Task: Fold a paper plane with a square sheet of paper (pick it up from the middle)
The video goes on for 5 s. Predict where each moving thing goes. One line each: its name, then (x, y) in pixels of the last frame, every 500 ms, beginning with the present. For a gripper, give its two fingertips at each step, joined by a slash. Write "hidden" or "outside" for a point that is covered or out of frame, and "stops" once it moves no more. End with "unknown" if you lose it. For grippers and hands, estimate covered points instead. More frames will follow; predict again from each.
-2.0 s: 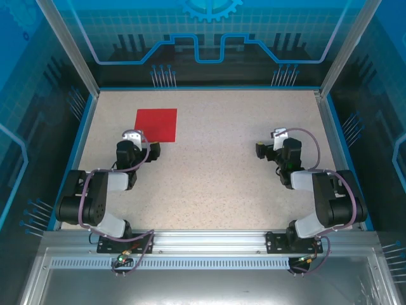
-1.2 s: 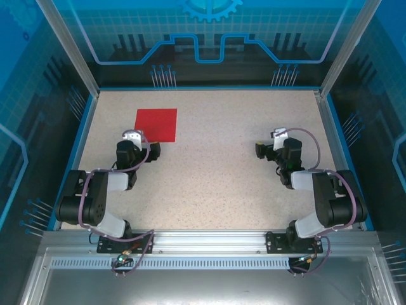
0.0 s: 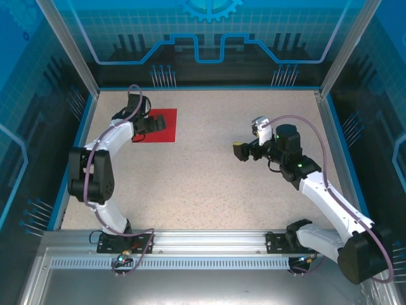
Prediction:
red square paper: (155, 125) (155, 125) (155, 126) (155, 127) (161, 134) (175, 147) (179, 150) (180, 152) (181, 153) (197, 164) (221, 172)
robot's left gripper: (140, 129)/(160, 125) (140, 128)/(161, 126) (146, 132)/(165, 130) (147, 136)/(167, 134) (154, 145)/(174, 143) (172, 158)/(192, 159) (168, 152)/(190, 152) (160, 148)/(179, 144) (170, 152)/(191, 150) (187, 165)/(208, 167) (211, 169)/(232, 174)
robot's right gripper: (235, 144)/(253, 133) (221, 147)/(238, 135) (219, 147)/(236, 135) (219, 145)/(236, 135) (223, 148)/(240, 138) (229, 152)/(246, 144) (232, 155)/(248, 147) (230, 156)/(245, 149) (227, 157)/(242, 150) (229, 159)/(244, 153) (236, 171)/(252, 165)

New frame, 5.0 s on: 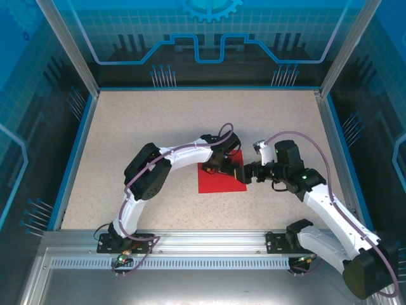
red square paper: (221, 172) (221, 172) (221, 172) (221, 172) (221, 171) (220, 171) (220, 170) (217, 169) (212, 167) (204, 162) (213, 173)
robot's left gripper: (211, 169)/(232, 173) (193, 160)/(214, 162) (176, 170)/(197, 169) (169, 174)/(189, 171) (168, 173)/(188, 169) (168, 173)/(188, 170) (168, 174)/(187, 170) (168, 174)/(187, 170) (167, 174)/(186, 170) (158, 169)/(177, 163) (180, 169)/(197, 163)
robot's right gripper: (236, 171)/(252, 165) (229, 178)/(247, 175) (219, 172)/(240, 171) (214, 167)/(235, 167) (209, 168)/(230, 166) (211, 171)/(232, 170) (211, 170)/(230, 169) (213, 169)/(224, 168) (212, 166)/(216, 165) (202, 158)/(205, 159) (214, 173)/(217, 174)

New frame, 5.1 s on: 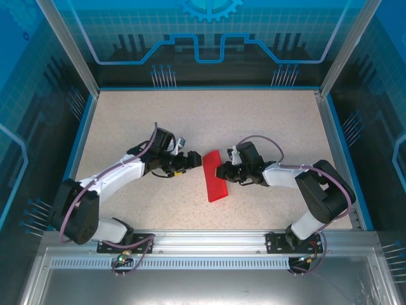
robot's left gripper: (185, 171)/(201, 165) (201, 176)/(210, 173) (208, 179)/(211, 178) (208, 180)/(211, 180) (210, 180)/(213, 179) (211, 180)/(215, 179) (210, 176)/(215, 176) (208, 177)/(212, 176) (207, 176)/(212, 176) (205, 173)/(210, 172) (203, 171)/(208, 171)
robot's right gripper: (216, 174)/(218, 175) (219, 177)/(221, 178) (218, 177)/(221, 178) (219, 178)/(225, 179) (222, 177)/(230, 178) (225, 179)/(232, 179) stops

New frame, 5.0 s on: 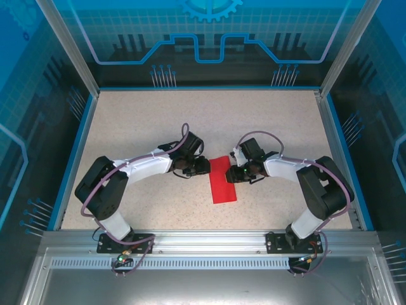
robot's left gripper: (203, 171)/(208, 171) (202, 171)/(207, 170) (201, 171)/(206, 170) (201, 171)/(206, 170) (201, 173)/(205, 172) (201, 173)/(206, 172) (203, 173)/(207, 172) (205, 176)/(210, 175) (206, 178)/(211, 177) (208, 180)/(212, 179) (208, 181)/(211, 181)

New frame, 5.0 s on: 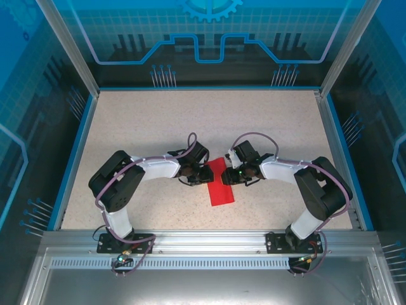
robot's right gripper: (223, 181)/(229, 180) (223, 181)/(229, 180) (227, 177)/(233, 176) (224, 182)/(227, 182) (226, 183)/(229, 182) (225, 181)/(228, 181) (226, 175)/(229, 175) (226, 173)/(228, 173) (224, 169)/(226, 169) (224, 160)/(226, 161) (224, 160)/(226, 161)

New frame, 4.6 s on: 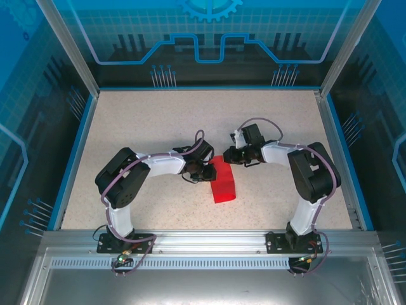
robot's right gripper: (224, 159)/(225, 159) (225, 160)/(226, 160) (233, 154)/(234, 154) (225, 166)/(226, 166) (227, 165)/(228, 165) (226, 175)/(227, 175) (228, 183)/(229, 183) (229, 190)/(230, 190) (223, 193)/(224, 192) (225, 199)/(227, 198) (229, 209)/(231, 209)

